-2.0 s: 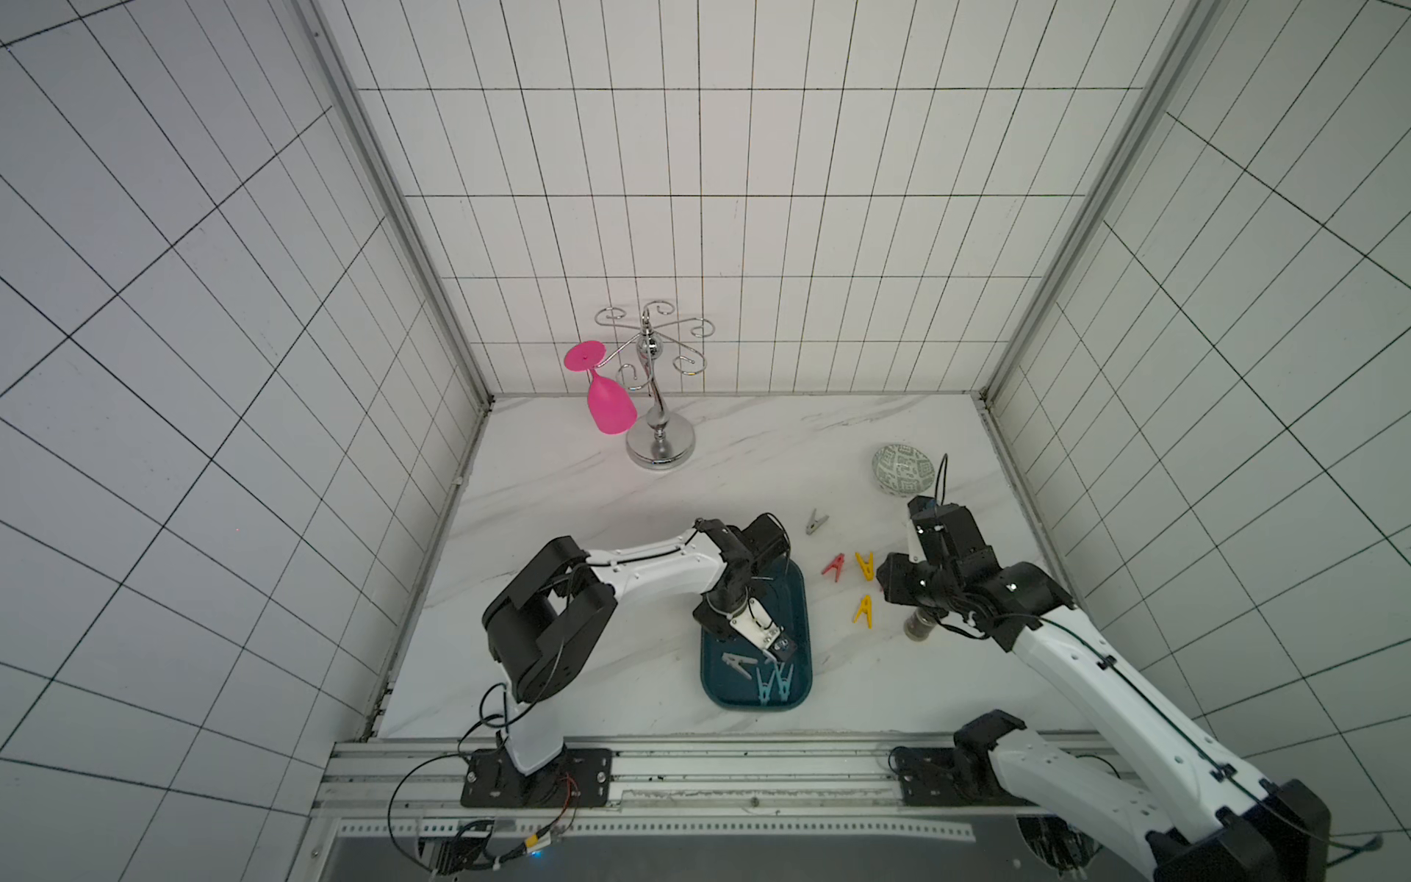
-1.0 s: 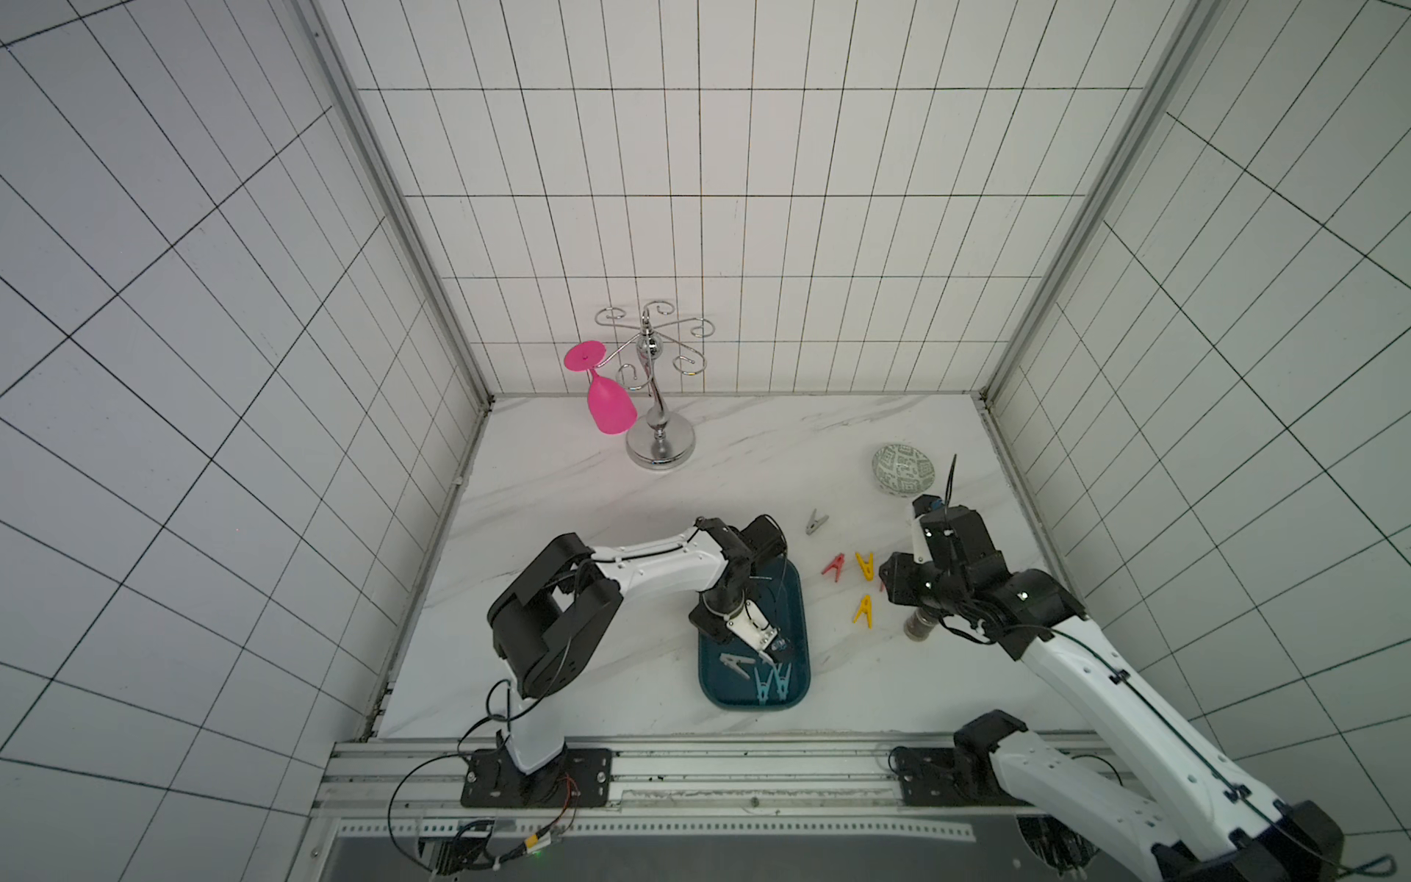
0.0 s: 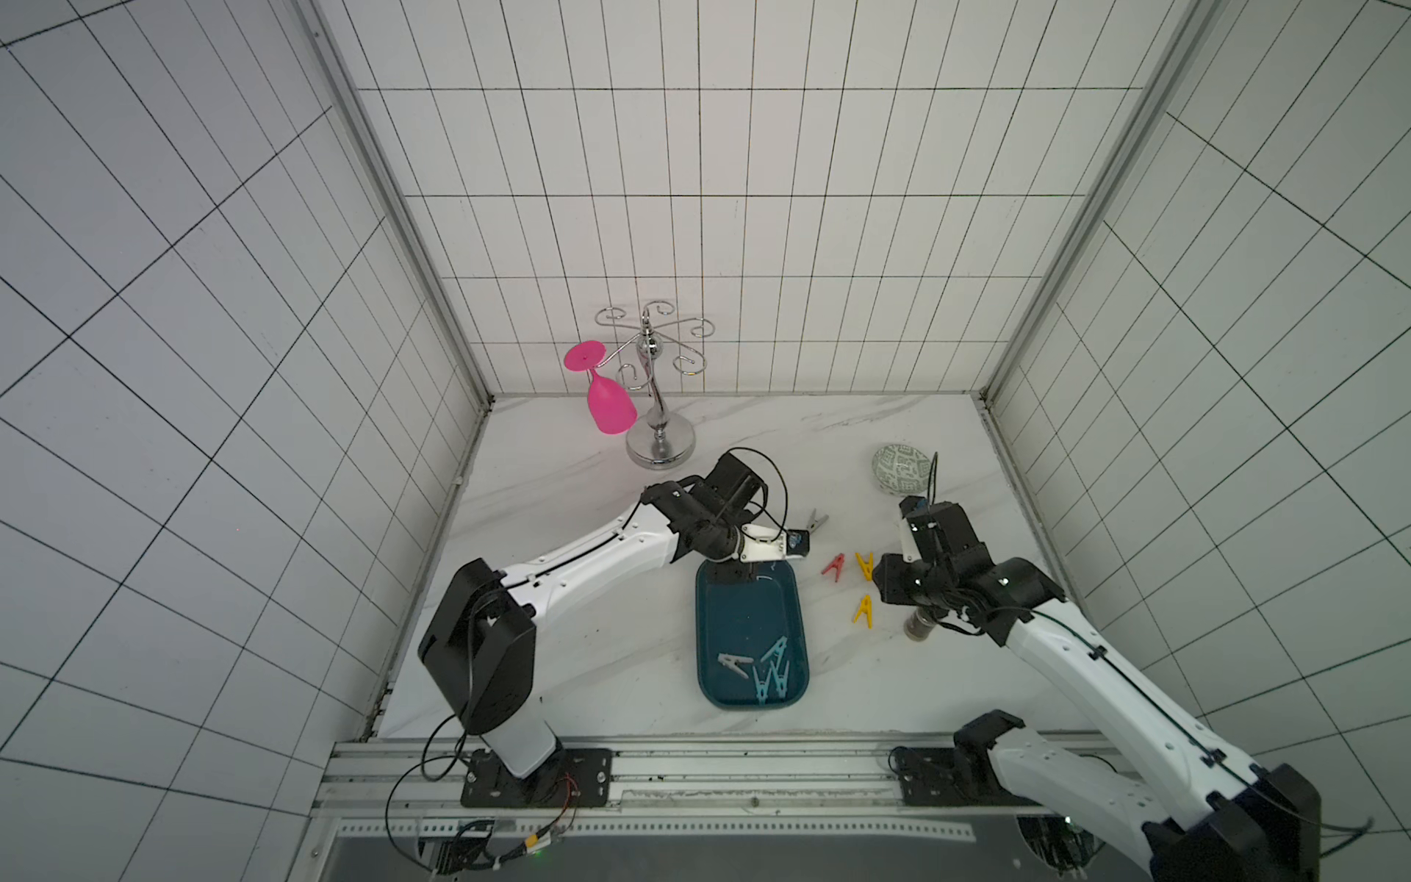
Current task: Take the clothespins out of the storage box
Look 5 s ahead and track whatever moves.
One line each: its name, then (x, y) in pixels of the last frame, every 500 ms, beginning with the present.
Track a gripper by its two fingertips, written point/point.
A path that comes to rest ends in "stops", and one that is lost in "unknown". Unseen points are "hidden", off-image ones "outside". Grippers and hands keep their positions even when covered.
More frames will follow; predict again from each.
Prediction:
light blue clothespin: (774, 653) (774, 653) (774, 653) (774, 653) (774, 653) hidden hidden hidden (831, 587) (831, 599) (831, 604)
robot's left gripper: (756, 562)/(756, 565) (652, 516)/(654, 517) (637, 547)/(644, 548) (629, 540)/(648, 543) (615, 531)/(635, 532) stops
robot's right gripper: (874, 575)/(892, 576) (825, 581)/(843, 576) (772, 627)/(782, 607) (771, 652)/(771, 630) (770, 662)/(768, 642) (766, 656)/(765, 645) (762, 636)/(762, 632) (788, 564)/(790, 561) (827, 578)/(830, 577) (832, 591)/(841, 590) (811, 583)/(825, 577)

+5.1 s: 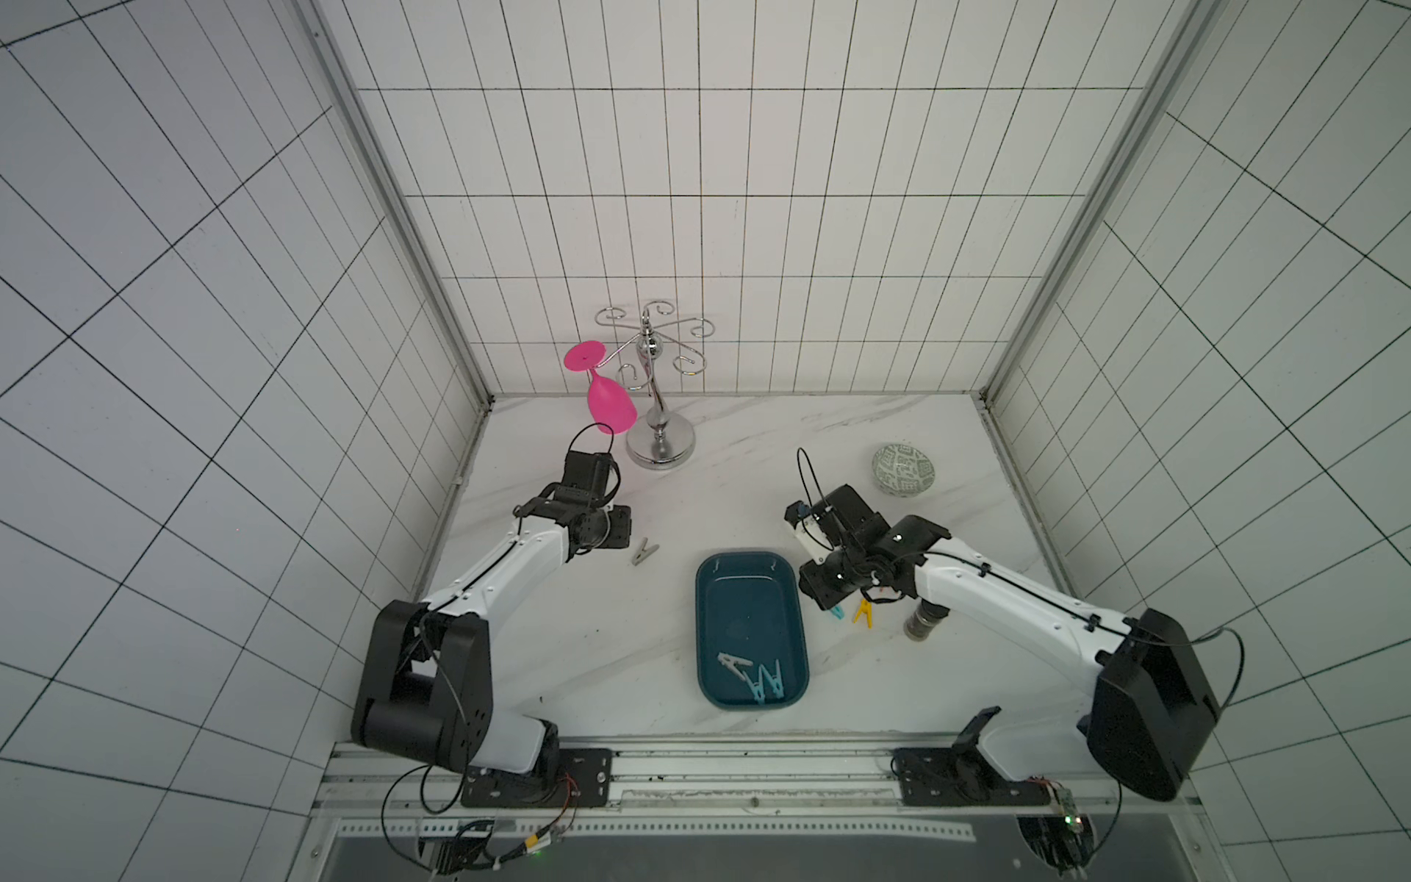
grey clothespin: (734, 664) (734, 664) (734, 664) (733, 661) (735, 639) (768, 587) (822, 587) hidden hidden (829, 633) (829, 633)
robot's right gripper: (801, 588)/(814, 580) (758, 641)/(765, 624) (746, 666)/(752, 647) (745, 662)/(748, 653) (743, 648)/(744, 645) (781, 587)/(783, 585) (835, 616)/(838, 615) (837, 643)/(840, 642) (833, 636)/(848, 632) (782, 626)/(794, 617) (770, 660)/(781, 649)

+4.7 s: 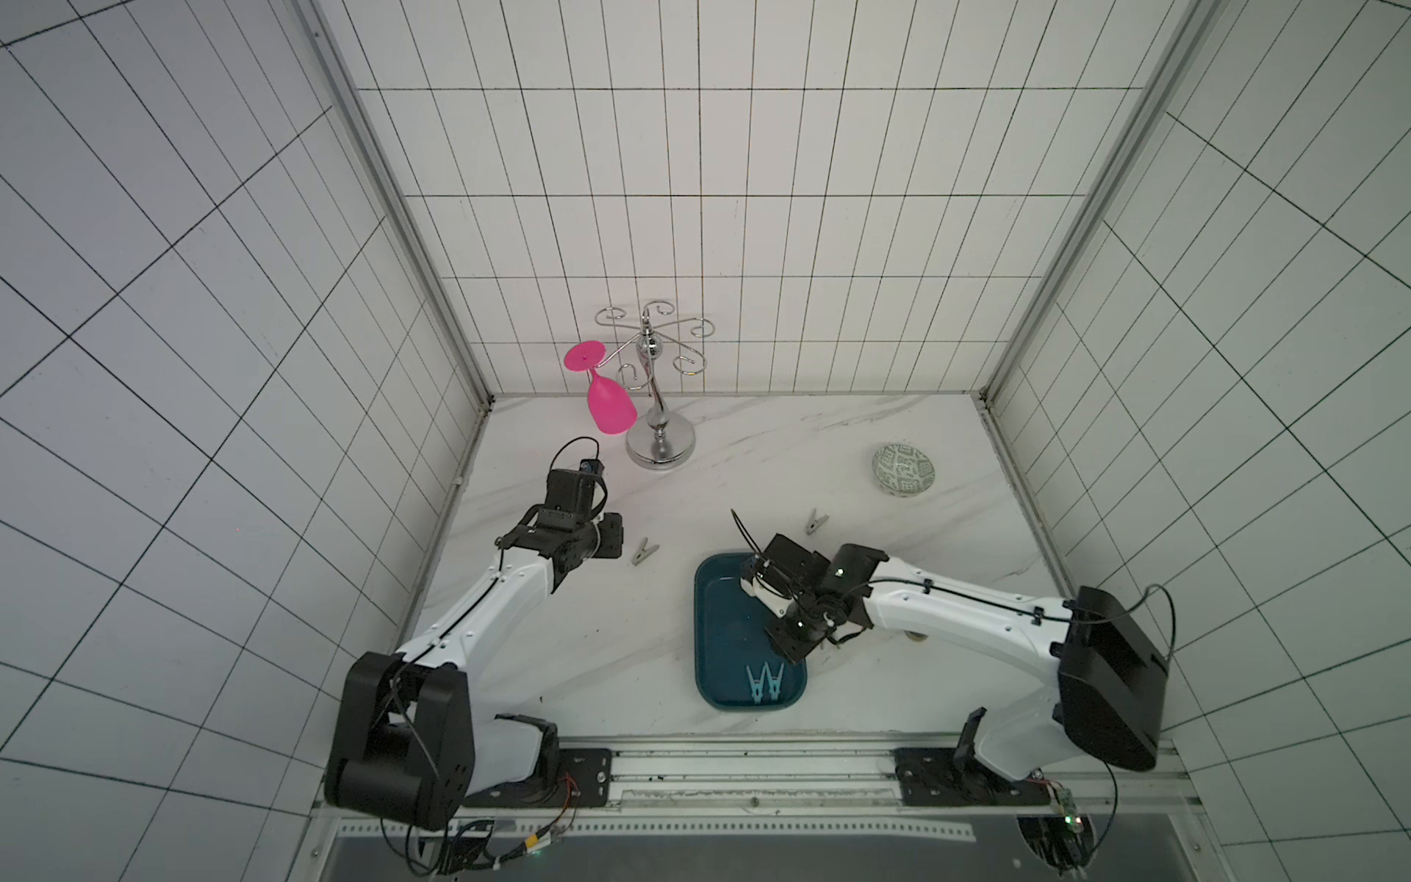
light blue clothespin: (774, 681) (775, 681) (778, 681) (780, 677) hidden hidden hidden (851, 639) stops
robot's left gripper: (599, 529)/(620, 529) (597, 531)/(618, 531) (593, 532)/(614, 532) (590, 531)/(612, 531) (590, 531)/(612, 531) (589, 531)/(611, 530) (606, 534)/(627, 535) (680, 548)/(695, 562) (728, 588)/(733, 611) (753, 640)/(742, 663) (763, 651)/(752, 668)
robot's right gripper: (774, 651)/(786, 640) (770, 669)/(781, 657) (771, 679)/(782, 667) (769, 675)/(776, 668) (771, 660)/(773, 659) (765, 632)/(767, 631) (828, 597)/(829, 596) (849, 633)/(851, 632) (841, 619)/(855, 618) (845, 600)/(867, 596) (846, 605)/(868, 601)

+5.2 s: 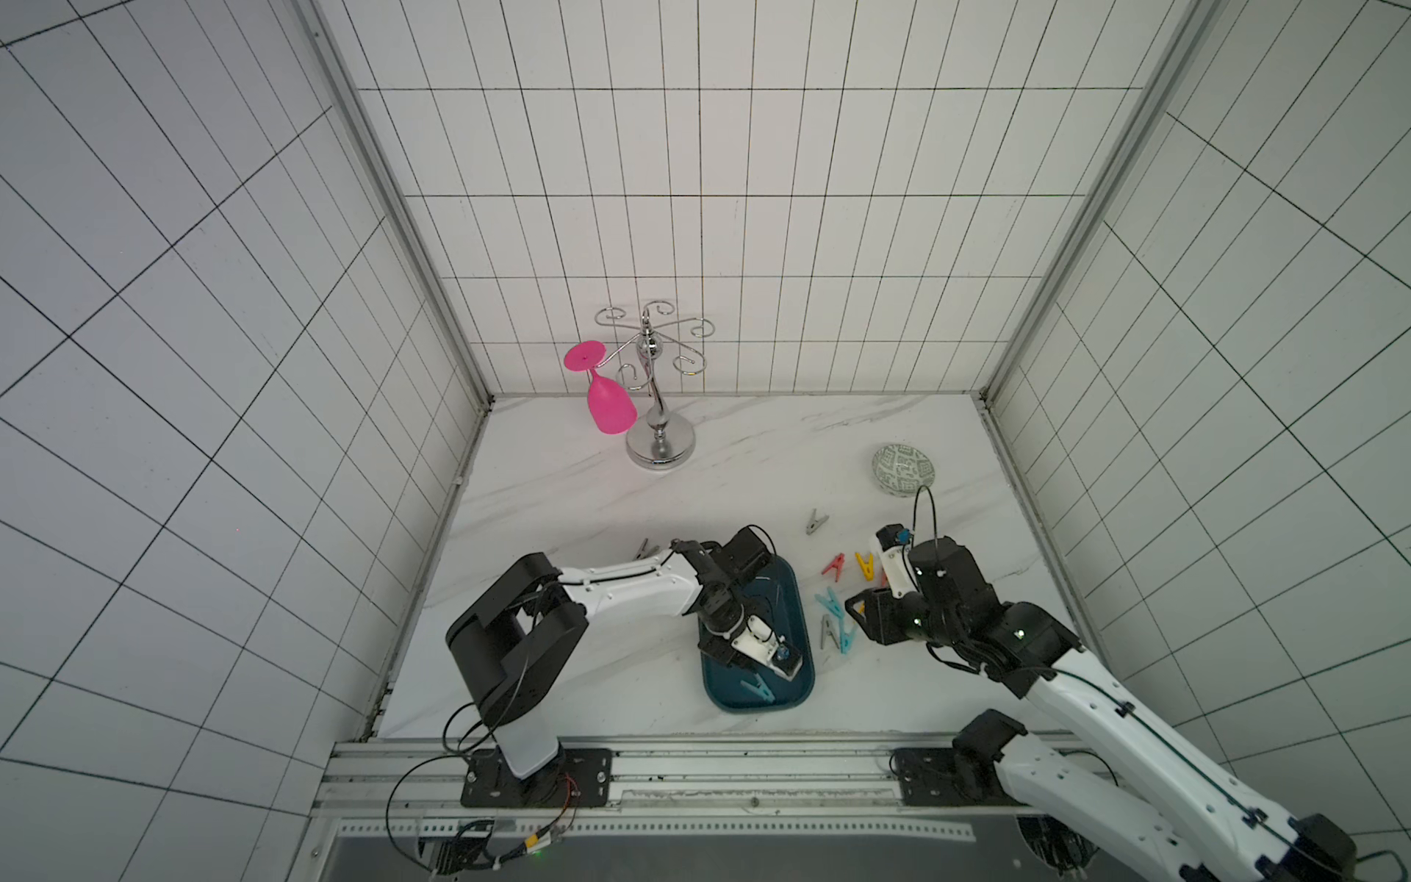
light blue clothespin: (758, 686) (758, 686) (758, 659) (737, 583) (667, 571) (655, 580) stops
robot's left gripper: (765, 655)/(754, 671) (758, 671)/(751, 682) (754, 668)/(753, 669) (723, 564)/(724, 566) (651, 578)/(652, 579) (642, 574)/(653, 585) (621, 528)/(641, 542) (560, 483)/(611, 492) (528, 492)/(581, 485) (551, 496)/(602, 495) (555, 511)/(607, 514)
robot's right gripper: (846, 605)/(868, 601) (847, 605)/(868, 601) (845, 608)/(865, 604) (844, 611)/(864, 606) (849, 583)/(874, 578) (847, 577)/(883, 567) (839, 565)/(875, 551) (898, 511)/(950, 517) (941, 510)/(992, 527) (935, 497)/(984, 510) (923, 510)/(973, 517)

